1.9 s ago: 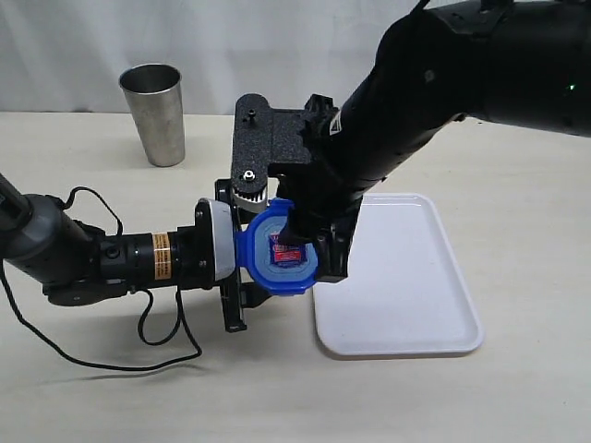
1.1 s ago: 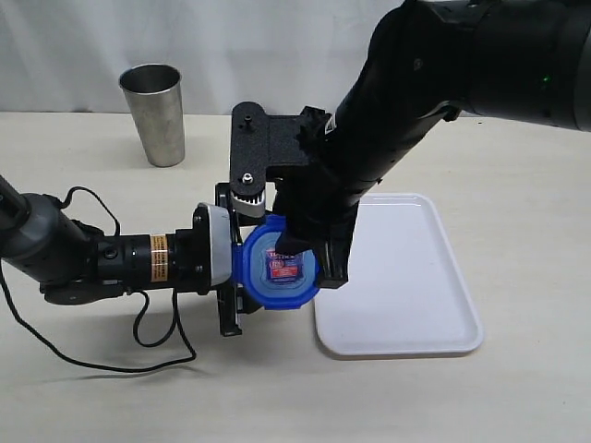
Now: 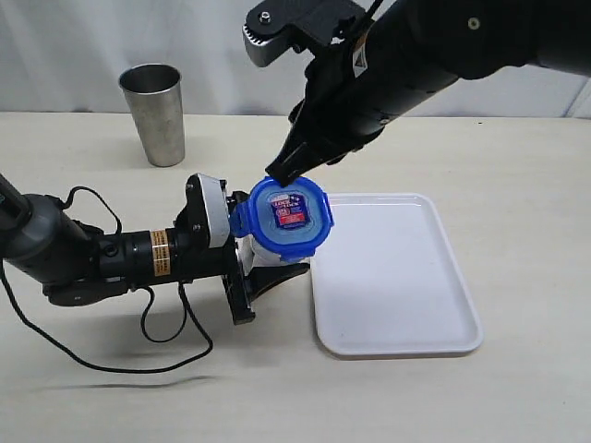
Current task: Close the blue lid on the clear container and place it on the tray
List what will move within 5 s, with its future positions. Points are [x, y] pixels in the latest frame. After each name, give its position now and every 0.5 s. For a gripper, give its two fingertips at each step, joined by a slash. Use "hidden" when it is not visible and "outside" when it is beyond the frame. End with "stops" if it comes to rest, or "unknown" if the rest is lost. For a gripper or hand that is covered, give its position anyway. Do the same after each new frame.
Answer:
clear container with blue lid: [284, 229] [281, 223] [285, 227] [282, 229] [281, 229] [277, 228] [272, 224] [271, 222] [277, 219] [284, 214] [291, 209]
robot's left gripper: [295, 213]/[310, 267] [292, 211]/[309, 262] [291, 214]/[307, 265] [283, 216]/[298, 266] [282, 216]/[297, 267] [281, 216]/[296, 266] [277, 211]/[294, 259] [275, 210]/[292, 257] [288, 214]/[302, 265] [306, 205]/[319, 260] [305, 202]/[319, 256]
robot's right gripper: [306, 138]/[326, 122] [311, 190]/[314, 188] [346, 188]/[349, 186] [311, 136]/[346, 127] [269, 183]/[307, 173] [271, 192]/[299, 184] [264, 201]/[289, 189] [266, 195]/[288, 180] [264, 154]/[301, 129] [374, 143]/[382, 138] [394, 164]/[399, 161]

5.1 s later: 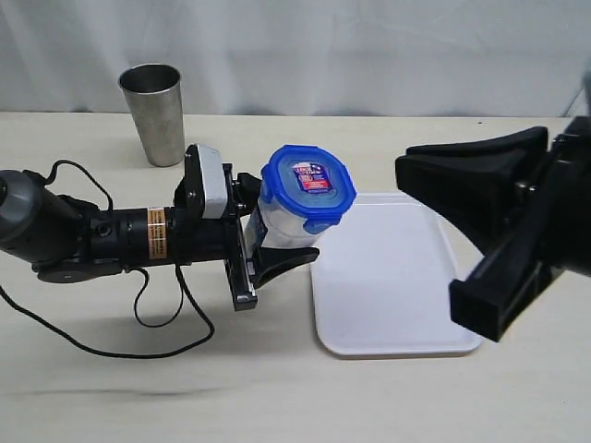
clear container with blue lid: [293, 209] [290, 193] [325, 167] [349, 158] [323, 190] [327, 201] [394, 189] [450, 176] [460, 159] [452, 169] [443, 180]
robot's left gripper: [304, 199]/[319, 251] [297, 184]/[317, 232] [321, 148]/[345, 196] [349, 130]/[351, 185] [340, 170]/[312, 214] [334, 183]/[300, 222] [363, 174]/[339, 222] [456, 162]/[476, 223] [464, 146]/[501, 185] [452, 186]/[485, 219] [439, 173]/[472, 206]
robot's right gripper: [409, 159]/[414, 156] [516, 125]/[521, 122] [556, 112]/[560, 109] outside outside outside stops

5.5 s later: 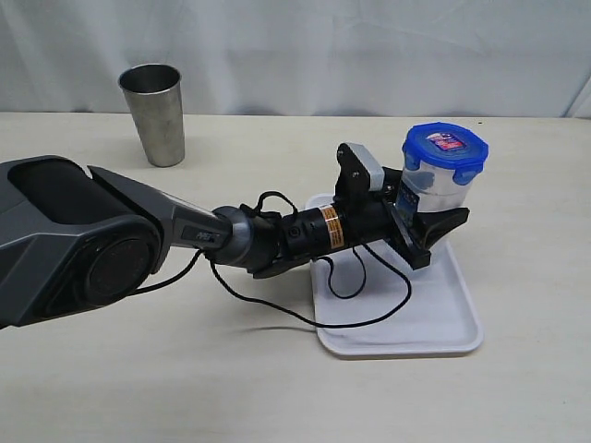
clear container with blue lid: [435, 190] [432, 195] [425, 197] [420, 197] stops
robot's left gripper: [440, 177]/[471, 211] [433, 173]/[471, 212] [422, 169]/[454, 212] [417, 178]/[443, 225] [410, 188]/[430, 237] [372, 178]/[385, 223] [357, 206]/[357, 206] [327, 160]/[327, 160] [260, 124]/[260, 124] [184, 66]/[184, 66] [230, 93]/[230, 93]

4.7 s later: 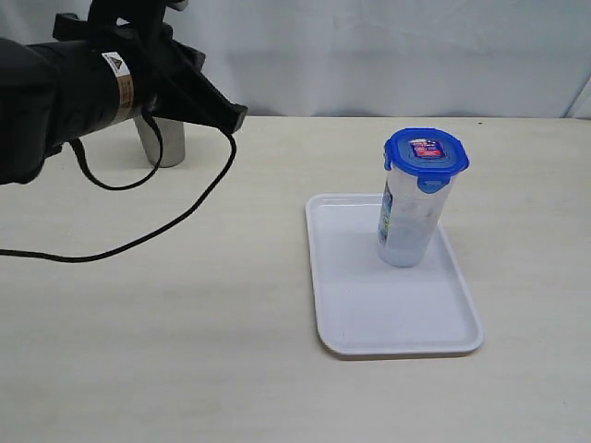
robot's left gripper: [203, 62]/[203, 62] [206, 128]/[206, 128] [142, 197]/[142, 197] [74, 241]/[74, 241] [8, 193]/[8, 193] outside outside outside stops

